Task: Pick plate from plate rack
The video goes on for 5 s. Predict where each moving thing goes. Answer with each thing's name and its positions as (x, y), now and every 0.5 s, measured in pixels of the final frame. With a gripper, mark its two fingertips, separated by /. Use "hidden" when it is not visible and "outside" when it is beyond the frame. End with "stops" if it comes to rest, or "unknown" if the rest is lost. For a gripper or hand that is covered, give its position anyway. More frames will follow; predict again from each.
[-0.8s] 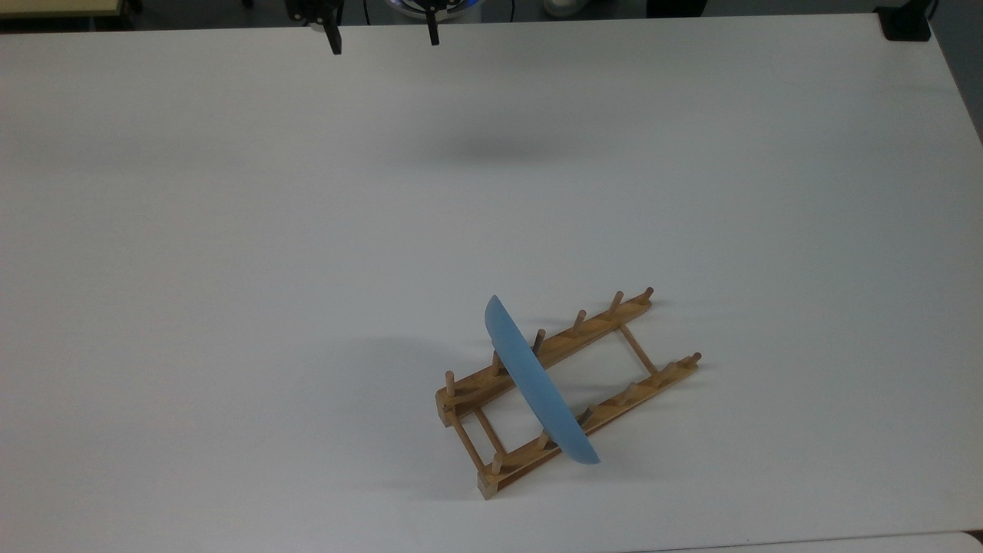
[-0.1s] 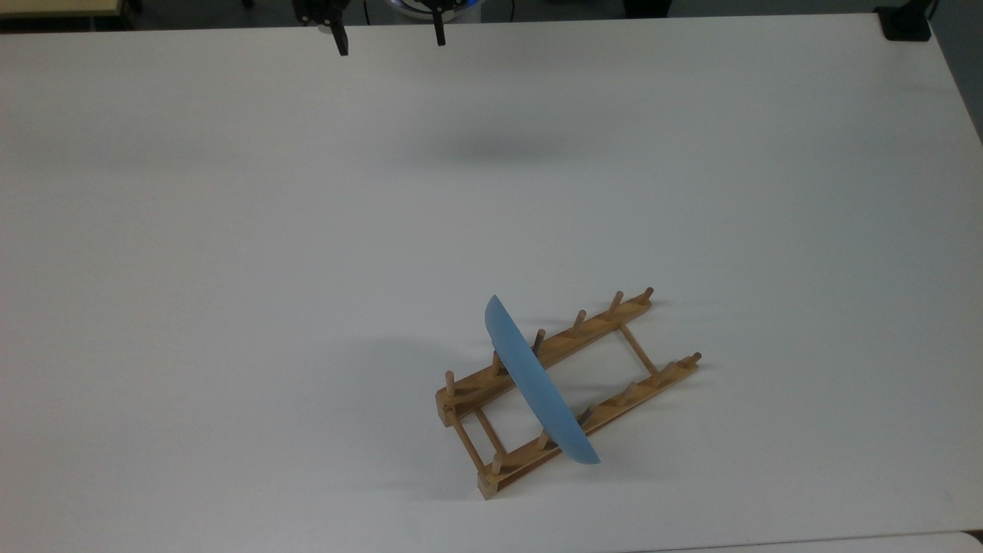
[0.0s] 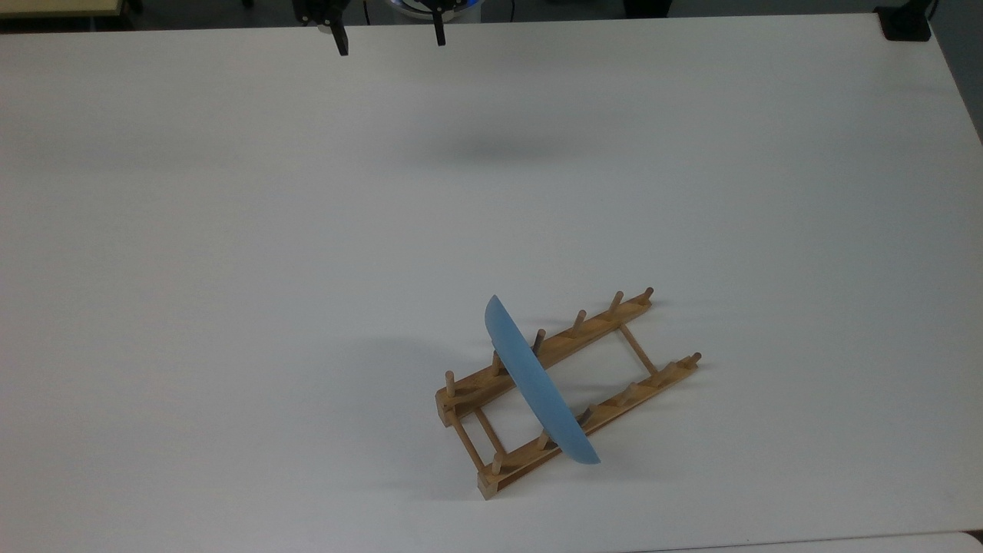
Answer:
gripper: (350, 52)/(438, 43) (350, 52)/(438, 43) (352, 48)/(439, 40) (352, 47)/(439, 38) (353, 46)/(440, 38) (352, 47)/(438, 37) (329, 46)/(417, 39) (334, 90)/(428, 92) (352, 154)/(450, 167) (421, 253)/(508, 264) (470, 286)/(541, 293)

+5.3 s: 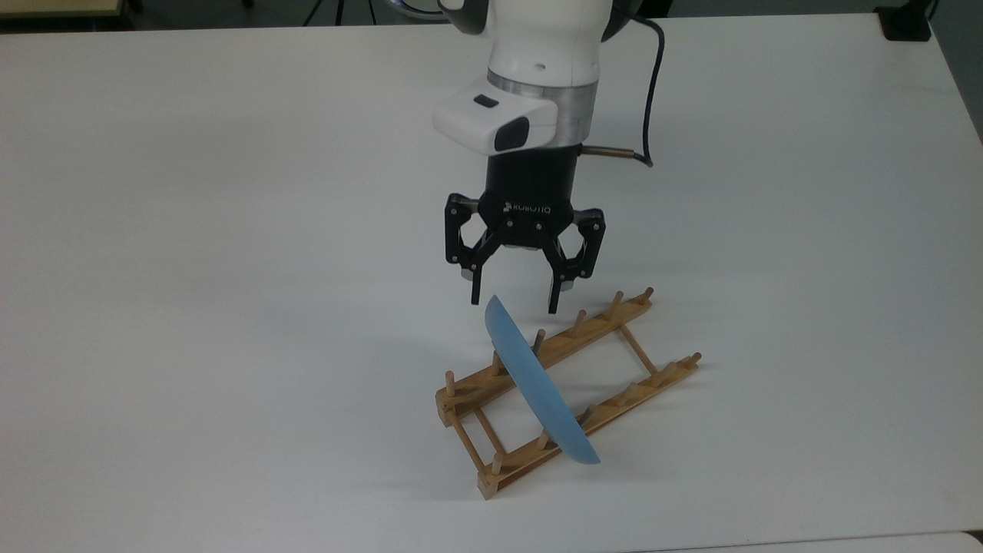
blue plate: (542, 381) (543, 381) (547, 378) (563, 381) (547, 346) (510, 228) (474, 129) (443, 116) (420, 157) (418, 175) (411, 178)
wooden plate rack: (559, 390) (559, 390) (559, 390) (582, 396) stops
gripper: (478, 301)/(549, 309) (483, 321)/(536, 328) (489, 326)/(521, 330) (496, 328)/(504, 329) (476, 283)/(485, 285) (443, 182)/(451, 183) (390, 79)/(396, 77) (369, 110)/(375, 108) (355, 156)/(360, 154) (348, 173)/(354, 171) (318, 175)/(356, 165)

